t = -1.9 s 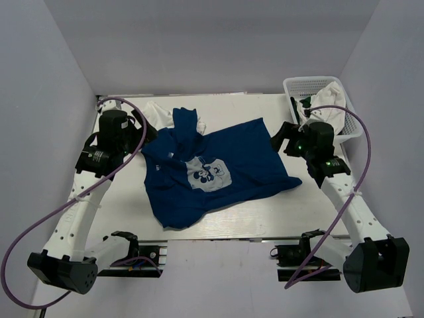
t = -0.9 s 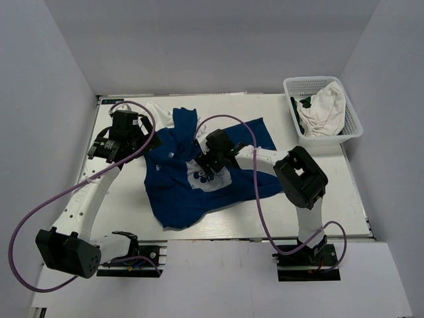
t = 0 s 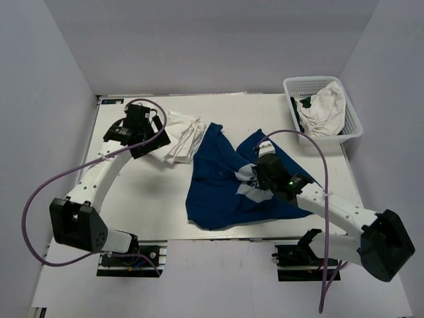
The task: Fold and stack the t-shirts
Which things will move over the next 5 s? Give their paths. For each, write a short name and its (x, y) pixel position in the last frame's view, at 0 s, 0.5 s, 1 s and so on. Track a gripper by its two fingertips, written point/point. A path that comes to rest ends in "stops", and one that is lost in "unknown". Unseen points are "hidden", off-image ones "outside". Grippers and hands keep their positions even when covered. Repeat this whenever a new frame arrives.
stack of folded white t-shirts: (170, 133) (170, 133) (170, 133) (171, 133) (174, 131) (178, 128) (177, 128) (177, 128) (175, 127) (172, 125) (145, 116)
robot's left gripper: (147, 152)/(167, 143) (157, 136)/(178, 133) (169, 140)/(187, 144) (175, 142)/(175, 142) (181, 126)/(182, 126) (188, 119)/(189, 119) (189, 126)/(207, 126) (173, 104)/(193, 102) (154, 129)/(172, 123) (148, 127)/(165, 119) (117, 119)/(133, 111)
robot's right gripper: (260, 178)/(264, 177) (244, 173)/(264, 165) (247, 171)/(267, 164) (250, 170)/(270, 164) (253, 171)/(273, 166) (253, 171)/(273, 166) (254, 171)/(274, 166) (252, 172)/(272, 167) (251, 173)/(270, 168) (248, 170)/(268, 165) (247, 164)/(267, 160)

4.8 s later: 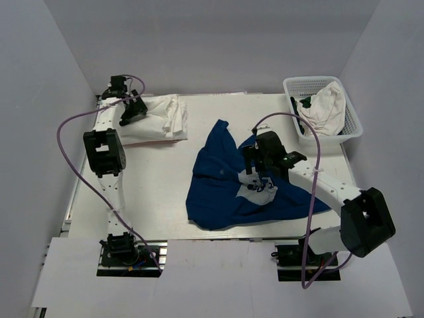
stack of folded white t-shirts: (152, 119) (132, 111) (129, 110) (129, 110) (129, 109) (129, 109) stops
robot's left gripper: (128, 123)/(143, 114) (106, 113)/(121, 105) (101, 104)/(115, 94) (105, 93)/(120, 80) (144, 140)/(161, 129) (145, 137)/(160, 128) (145, 127)/(160, 118) (140, 139)/(156, 129) (108, 135)/(122, 121) (111, 125)/(123, 112) (122, 139)/(134, 124)
robot's right gripper: (248, 166)/(267, 161) (245, 160)/(265, 156) (244, 159)/(263, 154) (250, 158)/(270, 155) (255, 167)/(276, 165) (257, 167)/(277, 166) (254, 165)/(274, 163) (253, 161)/(274, 160) (256, 160)/(276, 159) (260, 156)/(280, 155) (262, 154)/(282, 155)

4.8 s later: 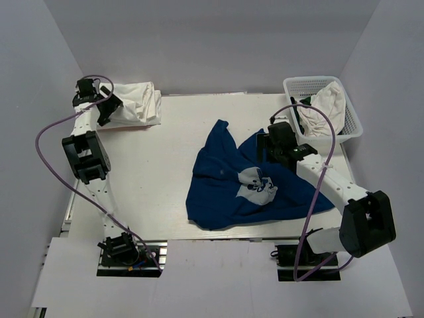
blue t-shirt with cartoon print: (244, 185) (244, 185) (244, 185) (246, 185) (244, 175) (239, 169) (233, 167) (233, 165) (223, 122) (215, 134) (218, 164)
robot's left gripper: (110, 120)/(122, 106) (159, 142)/(175, 131) (177, 206)/(198, 202) (194, 226)/(198, 224) (194, 178)/(194, 178) (165, 173)/(165, 173) (165, 172)/(165, 172) (165, 162)/(165, 162) (135, 103)/(135, 103) (97, 100)/(97, 100) (155, 132)/(156, 132)
robot's right gripper: (260, 155)/(281, 154) (270, 160)/(289, 166) (278, 176)/(297, 184) (284, 171)/(302, 184) (290, 182)/(308, 194) (279, 175)/(299, 180) (271, 166)/(290, 168) (274, 162)/(274, 162) (309, 108)/(309, 108) (348, 89)/(348, 89) (284, 113)/(286, 113)

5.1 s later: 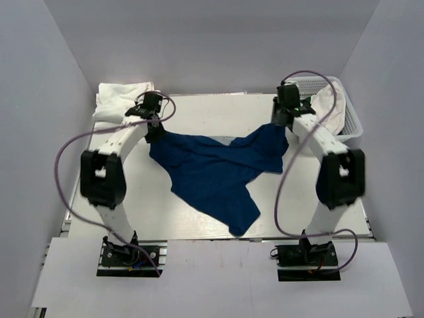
blue t-shirt with cartoon print: (219, 171) (219, 171) (219, 171) (219, 171) (219, 171) (218, 170) (219, 149) (228, 91) (239, 56) (221, 71) (208, 92)
robot's left gripper: (153, 140)/(161, 137) (145, 145)/(164, 136) (135, 155)/(149, 146) (149, 152)/(149, 152) (147, 151)/(147, 151) (146, 141)/(146, 141) (144, 103)/(144, 103) (121, 12)/(121, 12) outside outside (120, 57)/(120, 57)
robot's right gripper: (275, 119)/(283, 120) (261, 122)/(281, 124) (267, 138)/(287, 141) (273, 146)/(293, 149) (270, 161)/(289, 164) (275, 170)/(275, 170) (290, 126)/(290, 126) (337, 31)/(337, 31) outside (308, 21)/(308, 21) (292, 75)/(292, 75)

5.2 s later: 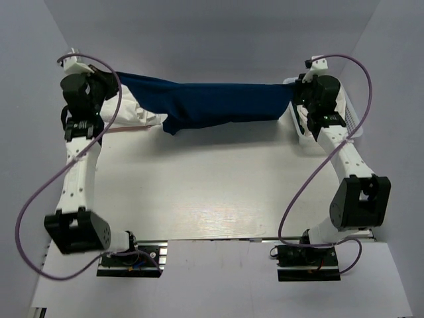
blue t-shirt with cartoon print: (205, 104) (209, 135) (214, 152) (219, 166) (221, 170) (221, 170) (221, 172) (223, 175) stops
robot's left gripper: (116, 73)/(116, 73) (128, 135)/(128, 135) (149, 201)/(149, 201) (150, 226)/(164, 210) (140, 192)/(154, 176) (144, 185)/(151, 178) (152, 184)/(152, 184) (142, 193)/(151, 187) (151, 153)/(157, 150) (159, 155)/(164, 153) (158, 152)/(165, 149)
robot's right gripper: (295, 86)/(295, 86) (298, 122)/(298, 122) (301, 164)/(301, 164) (303, 191)/(317, 201) (281, 168)/(299, 177) (266, 165)/(284, 172) (271, 166)/(289, 173) (274, 167)/(292, 174) stops

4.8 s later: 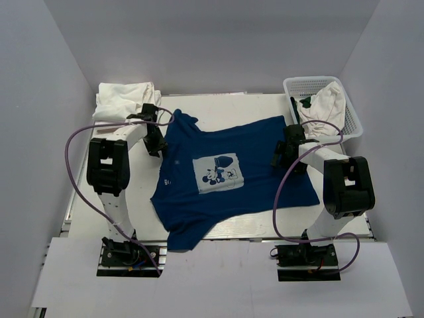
blue t-shirt with cartoon print: (226, 176) (226, 176) (226, 176) (223, 176) (224, 176) (225, 176) (225, 176) (223, 170) (221, 159) stops
robot's left gripper: (159, 156)/(165, 154) (159, 153)/(165, 151) (158, 152)/(158, 152) (148, 134)/(149, 134) (140, 141)/(160, 139) (162, 139)/(180, 132) (179, 127)/(196, 123) (181, 117)/(198, 114) (189, 97)/(203, 92) (176, 89)/(194, 81) (168, 224)/(189, 215)
robot's right gripper: (276, 168)/(295, 173) (276, 168)/(295, 173) (276, 168)/(295, 173) (276, 168)/(295, 173) (276, 167)/(295, 173) (274, 151)/(293, 155) (266, 133)/(285, 135) (259, 130)/(276, 132) (254, 116)/(270, 119) (259, 112)/(278, 114) (280, 153)/(298, 162)

